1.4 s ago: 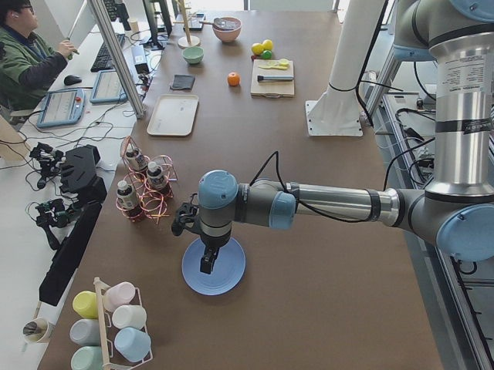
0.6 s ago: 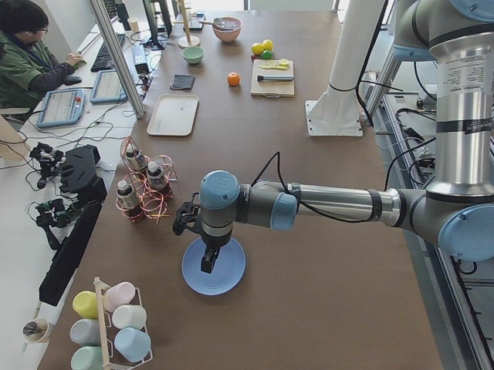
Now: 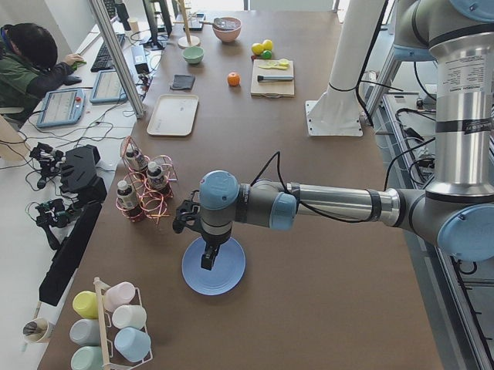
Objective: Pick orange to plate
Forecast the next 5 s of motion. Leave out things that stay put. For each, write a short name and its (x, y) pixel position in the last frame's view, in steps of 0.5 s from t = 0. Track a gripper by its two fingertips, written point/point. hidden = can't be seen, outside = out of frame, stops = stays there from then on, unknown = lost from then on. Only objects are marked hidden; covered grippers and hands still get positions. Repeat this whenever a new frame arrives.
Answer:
robot's left gripper: (210, 264)/(220, 237) (209, 263)/(219, 236) (209, 264)/(219, 237) (209, 264)/(219, 237) (209, 264)/(220, 237) (210, 265)/(220, 238) (207, 261)/(219, 234) (203, 259)/(215, 233) (199, 262)/(212, 236) (200, 286)/(213, 260) (211, 306)/(222, 278)
robot's right gripper: outside outside outside outside outside outside outside outside outside outside (238, 1)/outside

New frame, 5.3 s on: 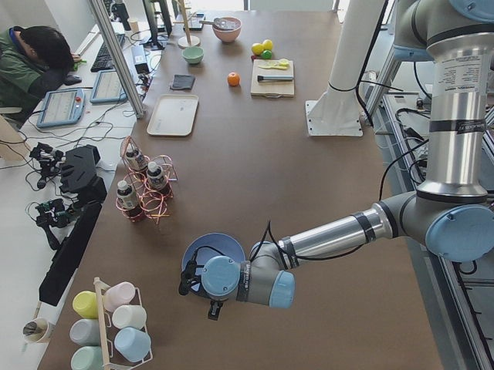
blue plate: (214, 264) (214, 264) (214, 264) (214, 264) (214, 264) (215, 263) (218, 260) (227, 256) (232, 236) (229, 193) (228, 152)
robot's left gripper: (216, 308)/(224, 279) (211, 306)/(218, 278) (211, 298)/(217, 271) (218, 302)/(224, 275) (223, 304)/(229, 278) (229, 305)/(234, 279) (232, 303)/(234, 283) (231, 291)/(232, 288) (228, 274)/(228, 273) (227, 230)/(227, 229) (229, 172)/(229, 171)

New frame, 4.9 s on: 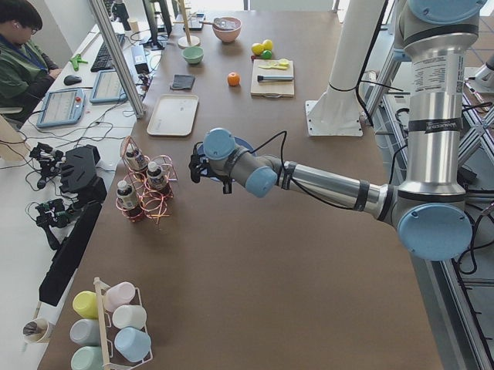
blue plate: (227, 159) (231, 123) (237, 100) (246, 103) (249, 107) (253, 111) stops
robot's left gripper: (229, 183)/(229, 182) (234, 133)/(234, 132) (239, 116)/(239, 115) (249, 119)/(249, 118) (257, 121)/(257, 121) (256, 126)/(256, 125) (250, 131)/(250, 123) (240, 131)/(241, 116) (236, 130)/(238, 115) (232, 130)/(233, 114) (217, 136)/(222, 121)
robot's right gripper: outside outside (226, 13)/(226, 7) (225, 31)/(227, 25) (229, 46)/(230, 39) (230, 50)/(231, 42) (229, 57)/(230, 49) (228, 66)/(229, 58) (229, 76)/(230, 67) (230, 83)/(231, 74) (230, 84)/(231, 76)

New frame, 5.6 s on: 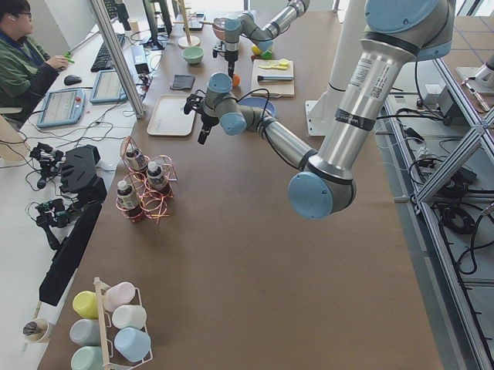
orange: (233, 79) (231, 78) (240, 88) (251, 100) (258, 108) stops
robot's left gripper: (201, 144)/(209, 129) (188, 147)/(197, 131) (175, 170)/(188, 155) (173, 193)/(187, 176) (173, 202)/(186, 184) (173, 206)/(187, 187) (172, 213)/(186, 193) (174, 238)/(191, 215) (186, 249)/(200, 223) (192, 254)/(205, 227) (194, 257)/(207, 231)
robot's right gripper: (231, 83)/(231, 77) (228, 82)/(229, 75) (236, 93)/(237, 86) (251, 109)/(252, 101) (255, 114)/(256, 105) (255, 114)/(256, 106) (250, 105)/(252, 94) (241, 71)/(244, 62) (234, 33)/(235, 25) (236, 7)/outside (240, 2)/outside

